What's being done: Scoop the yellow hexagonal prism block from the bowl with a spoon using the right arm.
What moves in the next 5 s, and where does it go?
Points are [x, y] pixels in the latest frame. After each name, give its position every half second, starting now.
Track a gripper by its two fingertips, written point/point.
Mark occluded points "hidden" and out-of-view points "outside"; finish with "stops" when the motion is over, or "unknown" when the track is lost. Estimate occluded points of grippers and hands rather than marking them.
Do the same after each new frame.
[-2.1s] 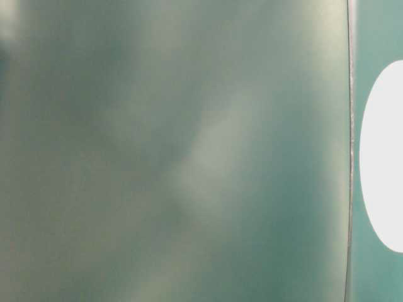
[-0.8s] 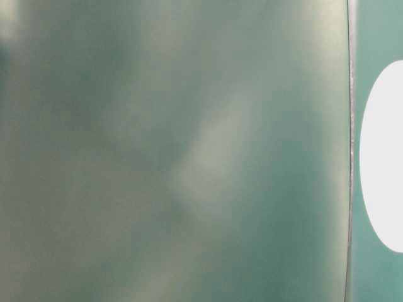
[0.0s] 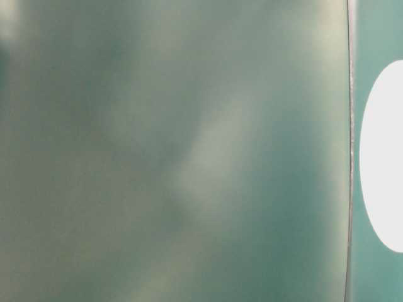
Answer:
red plastic spoon: hidden hidden hidden hidden hidden hidden hidden hidden hidden [346, 51] [282, 83]
robot's right gripper: outside outside outside outside outside outside outside outside outside outside [262, 38]/[258, 47]

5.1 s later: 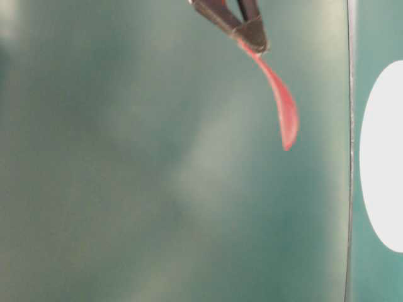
red plastic spoon: [275, 87] [282, 96] [291, 104] [320, 99] [349, 94] [378, 90] [373, 132] [370, 148] [368, 146] [367, 147] [290, 123]
robot's right gripper: [256, 43]/[253, 50] [241, 53]/[239, 59] [266, 68]/[264, 74] [324, 75]/[319, 84] [362, 70]/[352, 82] [389, 82]/[375, 91] [367, 134]/[354, 135] [359, 143]/[347, 142] [343, 127]/[332, 128] [339, 129]/[328, 129] [262, 93]/[255, 102]

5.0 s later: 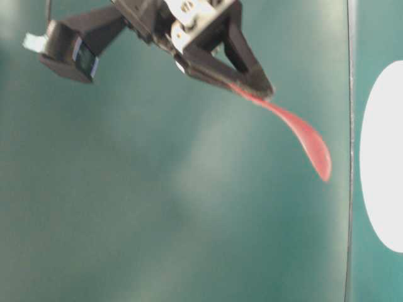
red plastic spoon: [288, 122] [305, 46] [390, 13] hidden hidden hidden hidden hidden hidden hidden hidden
robot's right gripper: [261, 91]/[255, 100] outside/[239, 15] outside outside outside outside outside outside outside outside outside

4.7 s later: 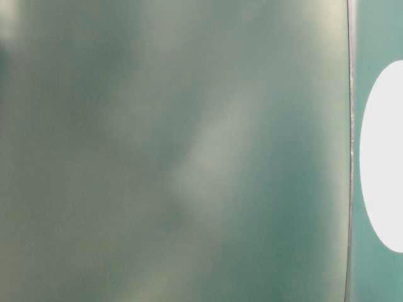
red plastic spoon: hidden hidden hidden hidden hidden hidden hidden [331, 56] [346, 60] [360, 63] [370, 69]
robot's right gripper: outside outside outside outside outside outside outside/[301, 2] [276, 9]/[283, 22] [307, 53]/[310, 60] [325, 52]/[324, 60] [355, 62]/[351, 71]

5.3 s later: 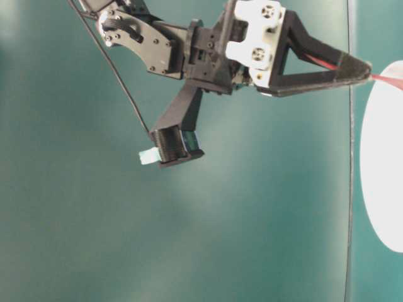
red plastic spoon: [372, 77] [380, 93] [376, 121] [373, 137] [370, 151] [367, 158] [364, 160] [361, 166] [357, 172] [342, 177] [319, 183]
yellow hexagonal prism block: hidden hidden hidden hidden hidden hidden [399, 217] [393, 221] [383, 224] [364, 230] [338, 238]
robot's right gripper: [366, 72]/[359, 80] [379, 93]/[369, 99] [370, 124]/[360, 126] [357, 146]/[348, 145] [353, 152]/[344, 150] [344, 162]/[336, 159] [338, 155]/[329, 152] [338, 157]/[329, 154] [327, 156]/[319, 152] [327, 159]/[318, 155] [294, 160]/[287, 157]

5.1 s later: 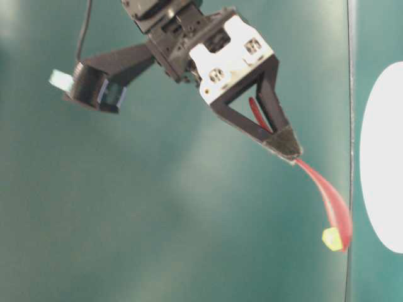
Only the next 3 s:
red plastic spoon: [315, 184] [244, 165] [230, 139] [221, 118] [223, 118] [228, 116] [234, 113]
yellow hexagonal prism block: [333, 239] [250, 221] [236, 188] [226, 160] [228, 160] [233, 157] [239, 154]
robot's right gripper: [287, 159]/[281, 156] [222, 141]/[222, 139] [195, 84]/[198, 88] [196, 78]/[199, 84] [197, 78]/[200, 83] [198, 78]/[201, 83] [205, 70]/[207, 77]

